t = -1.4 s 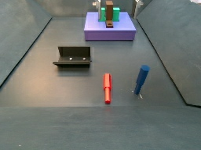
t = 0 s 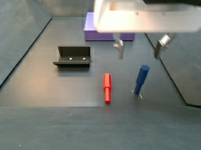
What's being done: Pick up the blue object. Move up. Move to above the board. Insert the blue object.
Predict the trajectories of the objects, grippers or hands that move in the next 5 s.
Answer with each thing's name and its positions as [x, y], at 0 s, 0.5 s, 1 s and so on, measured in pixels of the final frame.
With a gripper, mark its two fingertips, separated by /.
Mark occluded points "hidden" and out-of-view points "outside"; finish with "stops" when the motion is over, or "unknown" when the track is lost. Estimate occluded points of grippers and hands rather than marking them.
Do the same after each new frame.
blue hexagonal peg: [142, 80] [142, 80] [142, 80] [143, 80] [147, 80] [148, 80] [149, 77] [155, 68] [173, 28] [185, 1] hidden
gripper: [121, 57]/[154, 57] [129, 67]/[164, 69] [130, 70]/[163, 71] [130, 76]/[162, 77] [139, 78]/[154, 79] [139, 77]/[154, 77] [141, 75]/[156, 75] [144, 67]/[160, 67] [159, 31]/[179, 31] outside outside

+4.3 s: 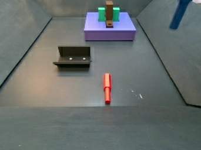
blue hexagonal peg: [185, 1] hidden hidden hidden hidden hidden hidden hidden [109, 2] stops

